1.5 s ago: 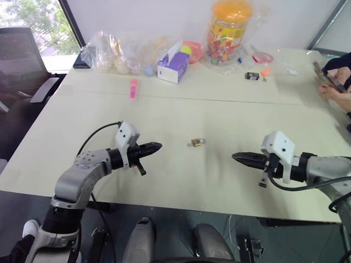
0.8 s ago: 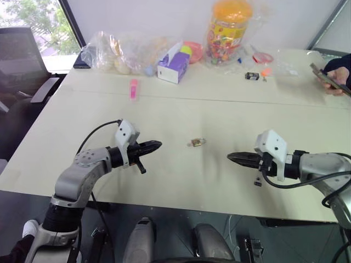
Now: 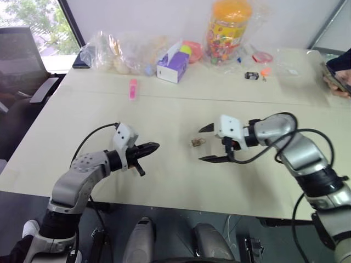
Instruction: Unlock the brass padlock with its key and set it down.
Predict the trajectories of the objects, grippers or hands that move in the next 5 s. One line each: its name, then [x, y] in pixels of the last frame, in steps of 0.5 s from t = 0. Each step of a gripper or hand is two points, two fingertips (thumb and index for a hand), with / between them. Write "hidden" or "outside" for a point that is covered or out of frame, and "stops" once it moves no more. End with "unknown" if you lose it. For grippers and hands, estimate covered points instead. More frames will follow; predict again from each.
brass padlock: [198, 142] [197, 142] [196, 142] [200, 126] [201, 123] stops
small silver key: [190, 144] [190, 144] [189, 143] [191, 126] [192, 124] stops
left gripper: [159, 144]/[160, 146] [159, 144]/[159, 146] [159, 144]/[159, 146] [167, 128]/[168, 130] [176, 118]/[181, 127] [182, 116]/[188, 129] [186, 119]/[190, 127] [188, 120]/[190, 125] [190, 122]/[191, 123] [192, 121]/[192, 123] [193, 121]/[193, 123]
right gripper: [199, 131]/[198, 159] [196, 135]/[196, 153] [193, 138]/[193, 147] [195, 121]/[194, 130] [196, 118]/[195, 127] stops

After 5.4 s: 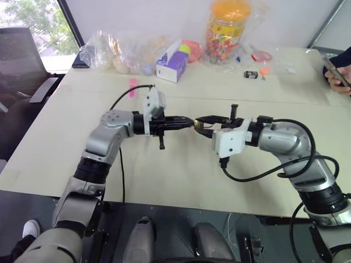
brass padlock: [201, 125] [201, 124] [200, 123] [200, 123] [200, 123] [194, 123] stops
small silver key: [192, 124] [191, 124] [190, 123] [190, 124] [190, 124] [184, 124] stops
right gripper: [196, 119]/[195, 129] [195, 118]/[194, 128] [194, 117]/[194, 127] [195, 113]/[194, 132] [196, 108]/[194, 137] [210, 114]/[205, 133] [203, 116]/[201, 120] [195, 123]/[195, 125] [199, 121]/[199, 123] [201, 131]/[200, 133] [208, 138]/[208, 140]

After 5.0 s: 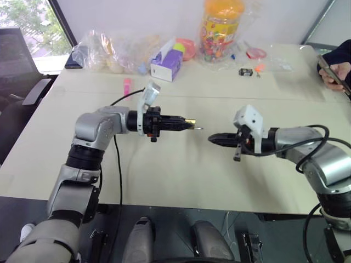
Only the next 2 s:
brass padlock: [192, 124] [194, 126] [196, 126] [209, 132] [207, 137]
small silver key: [183, 124] [184, 125] [187, 124] [201, 131] [199, 136]
left gripper: [190, 122]/[193, 125] [191, 124]/[195, 127] [193, 122]/[196, 125] [207, 129]/[209, 131] [196, 127]/[205, 135]
right gripper: [208, 138]/[208, 140] [200, 123]/[200, 124] [209, 145]/[208, 146] [225, 153]/[224, 154] [226, 151]/[226, 152]
hand on the left: [331, 67]/[320, 72] [333, 67]/[322, 73] [338, 69]/[327, 75] [338, 69]/[327, 75] [329, 67]/[319, 72]

